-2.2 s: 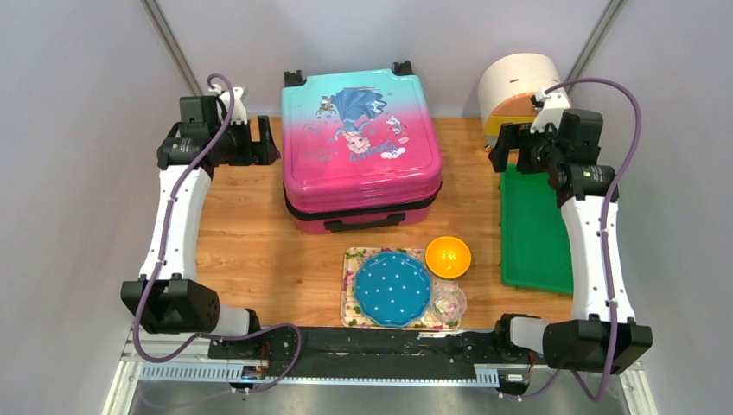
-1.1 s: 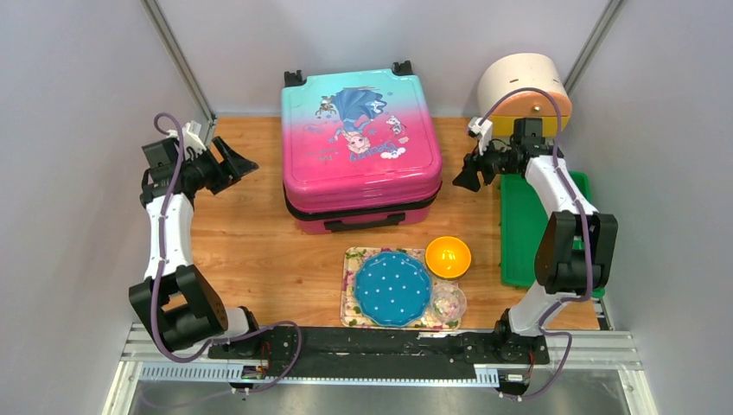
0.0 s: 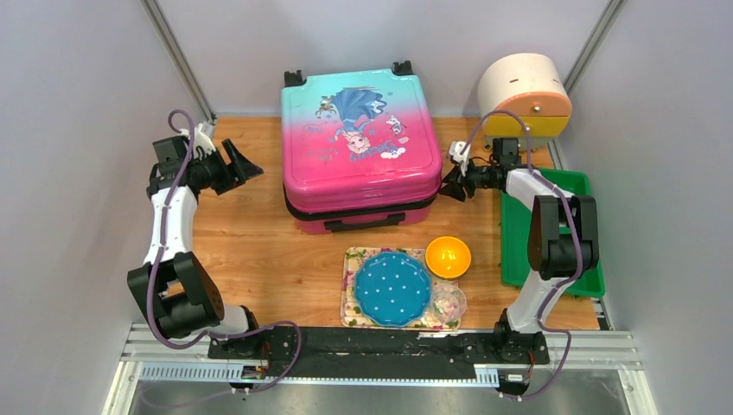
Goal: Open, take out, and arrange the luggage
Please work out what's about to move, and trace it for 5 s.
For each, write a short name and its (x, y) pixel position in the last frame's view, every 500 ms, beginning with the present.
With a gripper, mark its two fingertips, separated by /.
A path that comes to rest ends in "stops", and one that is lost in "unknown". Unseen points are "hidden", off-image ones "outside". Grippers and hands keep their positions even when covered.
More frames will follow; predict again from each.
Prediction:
robot's left gripper: (246, 180)/(262, 171) (247, 180)/(263, 172) (260, 190)/(274, 183) (278, 209)/(290, 204) (287, 208)/(298, 204) (287, 207)/(298, 203) (285, 202)/(296, 199) stops
robot's right gripper: (438, 191)/(441, 181) (435, 188)/(435, 187) (440, 194)/(440, 194) (436, 203)/(436, 203) (434, 208)/(434, 208) (432, 207)/(432, 207) (426, 212)/(426, 212) (425, 214)/(427, 214) (420, 218)/(421, 218) (416, 218)/(416, 218) (407, 220)/(413, 217)

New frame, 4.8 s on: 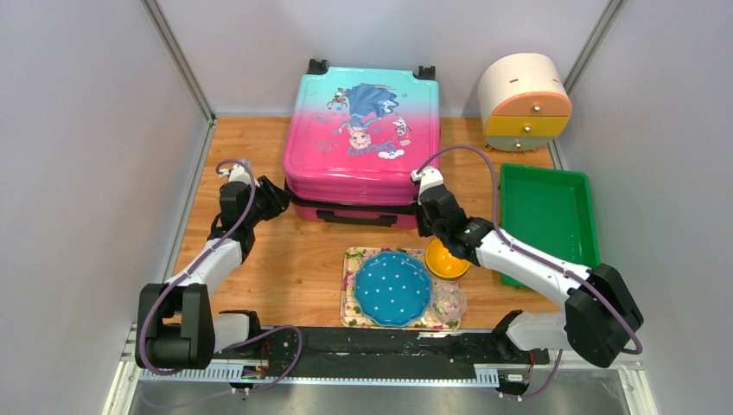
robot's left gripper: (286, 199)/(294, 195) (306, 222)/(319, 220) (308, 225)/(322, 226) (307, 225)/(321, 227) (306, 225)/(319, 226) (315, 229)/(326, 230) (334, 234)/(345, 238) (347, 239)/(358, 246) (365, 241)/(376, 250) (378, 222)/(391, 232) (346, 233)/(360, 243)
robot's right gripper: (414, 218)/(414, 218) (389, 200)/(403, 193) (405, 221)/(422, 212) (413, 224)/(426, 219) (418, 220)/(419, 220) (404, 228)/(405, 228) (391, 229)/(391, 229) (368, 221)/(382, 216) (402, 201)/(414, 195) (412, 210)/(424, 204) (394, 245)/(403, 238)

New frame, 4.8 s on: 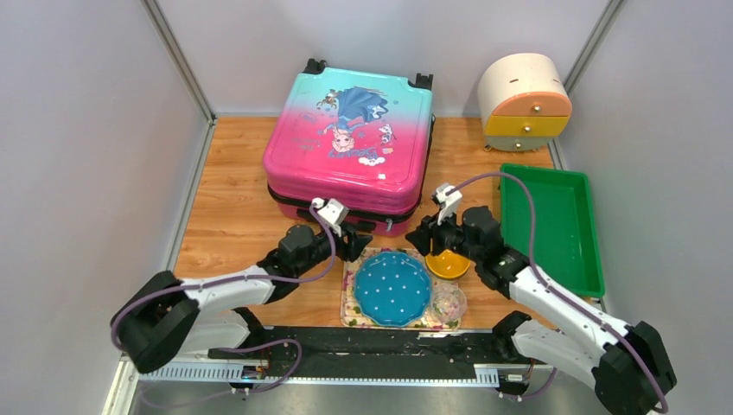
robot's left gripper: (358, 225)/(371, 235) (337, 236)/(352, 245) (336, 238)/(351, 248) (338, 239)/(352, 248) (338, 239)/(352, 249) (341, 238)/(354, 247) (367, 230)/(379, 239) (386, 226)/(396, 232) (389, 228)/(389, 228) (368, 230)/(368, 230) (358, 232)/(358, 232)
robot's right gripper: (404, 237)/(414, 229) (382, 241)/(390, 233) (380, 232)/(388, 224) (383, 242)/(392, 233) (382, 237)/(392, 228) (366, 236)/(374, 225) (403, 217)/(413, 208) (418, 224)/(428, 217) (418, 229)/(428, 222) (415, 215)/(425, 207) (384, 194)/(398, 175)

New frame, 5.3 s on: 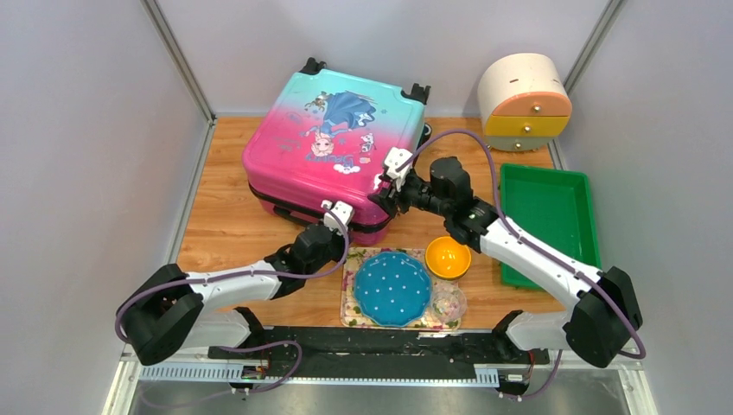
robot's left gripper: (349, 234)/(349, 234) (330, 239)/(330, 239) (323, 239)/(323, 239) (323, 237)/(323, 237) (301, 234)/(301, 234) (267, 220)/(267, 220) (253, 205)/(253, 205) (255, 206)/(255, 206) stops
robot's right gripper: (369, 197)/(379, 178) (374, 186)/(380, 175) (366, 203)/(377, 181) (345, 211)/(353, 188) (345, 207)/(349, 194) (355, 203)/(358, 194) (403, 215)/(409, 203) (358, 219)/(364, 200) (299, 240)/(303, 224) (290, 240)/(295, 224) (308, 228)/(308, 227)

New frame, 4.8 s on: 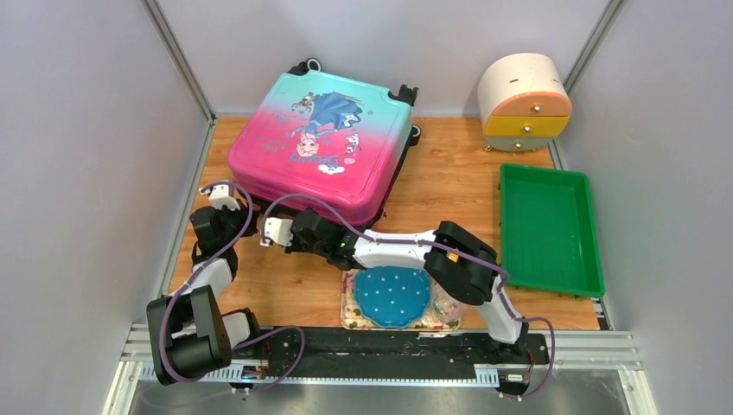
pink and teal suitcase: (322, 155) (333, 151) (333, 151) (332, 151) (337, 154) (350, 157) (360, 156) stops
robot's left gripper: (256, 211)/(256, 211) (264, 214)/(264, 214) (268, 216)/(268, 216) (264, 216)/(264, 216) (263, 217)/(263, 217) (271, 206)/(271, 206) (279, 160)/(279, 160) (274, 144)/(280, 146) (239, 132)/(255, 134) (250, 65)/(268, 61) (282, 88)/(294, 80)
robot's right gripper: (299, 231)/(300, 228) (332, 227)/(332, 227) (342, 238)/(344, 227) (321, 240)/(325, 222) (338, 233)/(339, 232) (361, 236)/(361, 235) (377, 230)/(377, 229) (386, 235)/(386, 226) (394, 229)/(397, 210) (422, 189)/(436, 177) (434, 196)/(451, 186)

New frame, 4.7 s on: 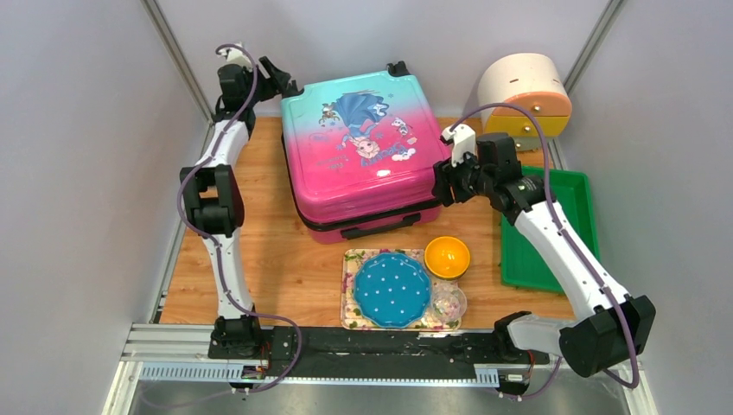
pink and teal suitcase: (365, 156) (365, 156) (359, 159) (347, 161) (334, 159) (334, 159) (334, 159) (334, 159) (333, 155) (333, 151) (340, 149)
robot's left gripper: (269, 81)/(286, 75) (288, 90)/(297, 83) (279, 95)/(285, 87) (244, 139)/(244, 139) (230, 159)/(242, 151) (228, 135)/(243, 126) (229, 144)/(244, 135) (229, 156)/(245, 148) (227, 158)/(244, 149) (228, 159)/(245, 152) (229, 175)/(249, 172)
robot's right gripper: (432, 193)/(448, 183) (438, 200)/(454, 190) (448, 201)/(460, 195) (428, 191)/(435, 187) (425, 161)/(434, 157) (421, 182)/(433, 180) (403, 206)/(414, 212) (391, 207)/(397, 212) (396, 192)/(397, 193) (414, 166)/(415, 167) (432, 128)/(445, 131)

